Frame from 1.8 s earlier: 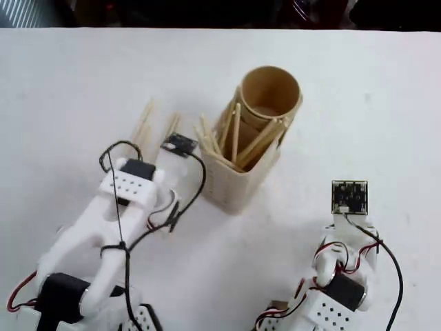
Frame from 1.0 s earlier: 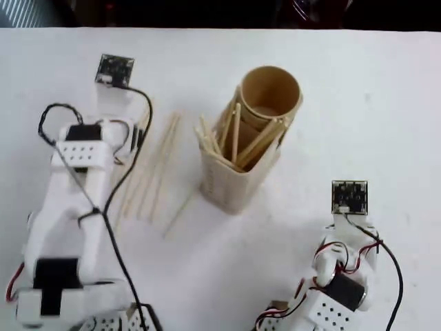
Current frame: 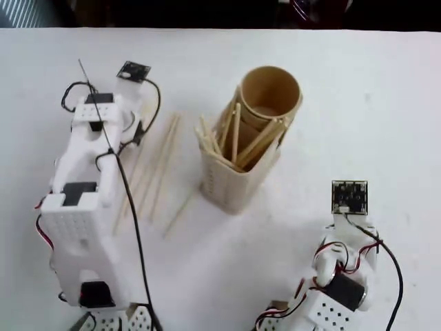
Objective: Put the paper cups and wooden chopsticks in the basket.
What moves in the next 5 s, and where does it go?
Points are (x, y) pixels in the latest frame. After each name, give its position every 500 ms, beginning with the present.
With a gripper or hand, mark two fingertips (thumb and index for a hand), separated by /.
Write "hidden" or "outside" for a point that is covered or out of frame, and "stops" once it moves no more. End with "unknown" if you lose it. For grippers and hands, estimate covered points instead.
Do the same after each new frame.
wooden chopstick: (132, 152) (129, 148) (129, 148) (135, 140) (159, 103) (187, 72) (261, 66) (280, 66) (264, 104) (247, 143) (247, 143)
left gripper: (133, 139)/(139, 141) (124, 131)/(135, 136) (125, 134)/(136, 138) (136, 133)/(142, 136) (151, 115)/(157, 118) (178, 85)/(186, 89) (254, 70)/(263, 75) (274, 69)/(282, 74) (227, 58)/(237, 63) (173, 60)/(184, 64) (136, 126)/(148, 130)

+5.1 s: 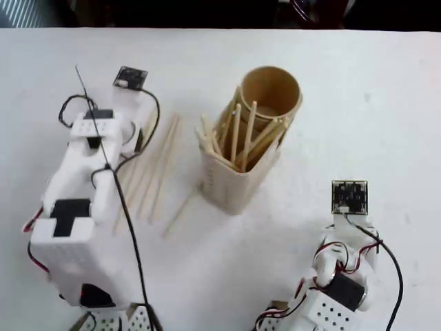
wooden chopstick: (139, 159) (139, 159) (139, 159) (139, 159) (139, 159) (137, 158) (130, 148) (161, 83) (272, 65) (275, 94) (277, 137)
left gripper: (128, 139)/(141, 143) (130, 143)/(142, 147) (126, 143)/(139, 147) (131, 146)/(145, 150) (134, 148)/(147, 152) (137, 149)/(144, 152) (134, 131)/(139, 134) (154, 91)/(163, 95) (269, 57)/(279, 61) (281, 54)/(291, 61) (265, 45)/(275, 52)

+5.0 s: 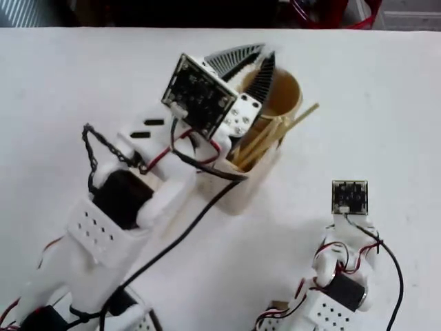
wooden chopstick: (247, 143) hidden hidden hidden (239, 138) stops
wooden chopstick: (277, 137) hidden hidden (258, 149) stops
left gripper: (265, 45)/(275, 52) (314, 53)/(325, 60) (309, 103)/(317, 111) (289, 101)/(297, 110) (214, 88)/(224, 94) (167, 102)/(178, 108) (149, 136)/(159, 141) (139, 149)/(150, 154) (136, 148)/(150, 153) (140, 146)/(151, 150) (140, 143)/(152, 147)

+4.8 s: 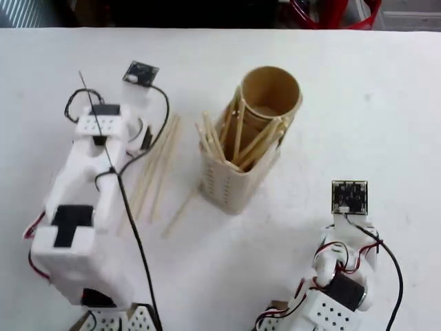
wooden chopstick: (139, 184) (139, 184) (139, 181) hidden hidden (269, 52) (252, 106) (235, 160) (232, 170) stops
left gripper: (136, 139)/(150, 144) (144, 148)/(155, 152) (149, 151)/(156, 155) (154, 126)/(160, 128) (200, 82)/(207, 86) (269, 37)/(279, 44) (216, 36)/(229, 41) (164, 34)/(178, 37) (149, 97)/(163, 101) (152, 139)/(164, 143) (161, 144)/(168, 148)

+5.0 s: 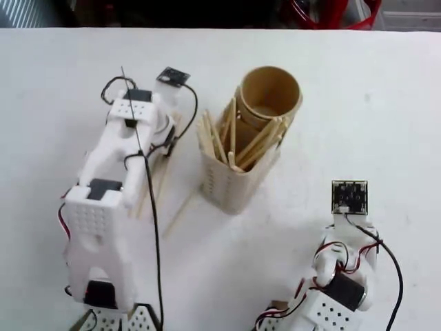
wooden chopstick: (233, 137) (233, 137) (233, 137) (233, 137) (233, 137) (233, 137) (233, 137) (233, 137) (233, 137) (233, 137) (233, 125)
wooden chopstick: (232, 170) (232, 170) (232, 170) (232, 170) (232, 170) (232, 170) (232, 170) (232, 170) (232, 170) (230, 170) (227, 152)
wooden chopstick: (152, 164) (145, 159) (139, 145) (169, 99) (222, 52) (275, 50) (259, 129) (256, 147) (256, 148) hidden hidden
wooden chopstick: (157, 166) (148, 164) (141, 162) (139, 162) (139, 162) hidden hidden (139, 162) stops
wooden chopstick: (189, 199) (189, 199) (189, 199) (189, 199) (189, 199) (189, 199) (189, 199) (189, 199) (189, 199) (189, 199) (185, 191)
beige plastic basket: (245, 153) (245, 153) (245, 153) (245, 153) (245, 153) (245, 153) (245, 153) (245, 153) (245, 153) (245, 153) (243, 138)
stack of brown paper cups: (269, 99) (269, 99) (269, 99) (269, 99) (269, 99) (269, 99) (269, 99) (269, 99) (269, 99) (268, 99) (269, 86)
left gripper: (161, 144)/(168, 148) (154, 138)/(160, 141) (147, 124)/(152, 126) (169, 88)/(177, 91) (219, 47)/(229, 52) (275, 39)/(284, 45) (270, 58)/(280, 65) (145, 56)/(159, 59) (97, 121)/(111, 123) (95, 140)/(109, 141) (96, 140)/(110, 141)
right gripper: (333, 231)/(342, 231) (333, 231)/(342, 231) (333, 231)/(342, 231) (333, 231)/(342, 231) (333, 231)/(342, 231) (333, 231)/(342, 231) (333, 231)/(342, 231) (330, 218)/(363, 207) (317, 175)/(355, 168) (268, 142)/(296, 137) (257, 132)/(281, 128)
hand on the left: outside outside outside outside outside outside outside outside outside (331, 108)/(284, 47) (311, 101)/(250, 67)

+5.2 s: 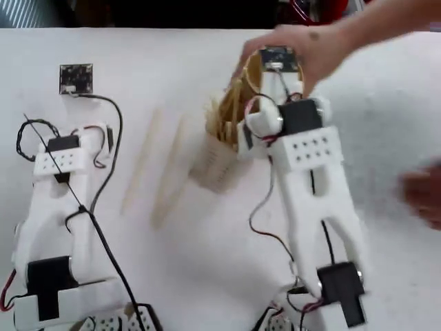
wooden chopstick: (233, 119) (235, 114) (258, 54) (274, 41) (220, 44) (182, 65) (189, 77) stops
wooden chopstick: hidden (255, 117) (288, 58) (306, 43) (247, 50) (200, 77) (198, 92) stops
wooden chopstick: (226, 143) (240, 136) (266, 74) (285, 55) (227, 64) (183, 90) stops
wooden chopstick: hidden (259, 118) (294, 61) (311, 45) (250, 50) (202, 76) (202, 92) stops
wooden chopstick: (139, 162) (139, 162) (142, 162) (153, 161) (154, 164) (154, 165) (154, 165) (154, 165) (155, 166) (161, 171) (161, 171)
wooden chopstick: (167, 170) (169, 170) (171, 172) (181, 181) (216, 200) (233, 208) (233, 208) (233, 208) (233, 208) (233, 213) (235, 215)
wooden chopstick: (183, 186) (183, 182) (184, 182) (190, 185) (212, 191) (230, 187) (231, 181) (231, 181) (231, 182) (234, 184) (251, 183)
beige plastic basket: (241, 131) (244, 112) (264, 68) (281, 59) (232, 61) (200, 80) (212, 95) stops
stack of brown paper cups: (269, 80) (247, 58) (274, 12) (291, 4) (246, 6) (221, 32) (236, 59) stops
right gripper: (258, 130)/(280, 126) (278, 159)/(300, 152) (282, 187)/(303, 179) (292, 199)/(313, 192) (294, 201)/(314, 194) (292, 201)/(311, 193) (274, 201)/(286, 187) (249, 202)/(254, 185) (241, 200)/(243, 186) (242, 193)/(245, 187) (256, 185)/(259, 180)
hand on the left: (300, 98)/(233, 77) (279, 61)/(208, 81) (298, 16)/(221, 45) (315, 7)/(242, 33) (270, 27)/(216, 15) (235, 67)/(212, 16) (257, 97)/(253, 24) (350, 57)/(308, 19) outside outside outside
hand on the right: (422, 172)/(401, 181) (263, 172)/(241, 189) (171, 144)/(147, 161) (177, 165)/(159, 174) (235, 183)/(223, 202) (398, 172)/(357, 179) outside outside outside outside outside

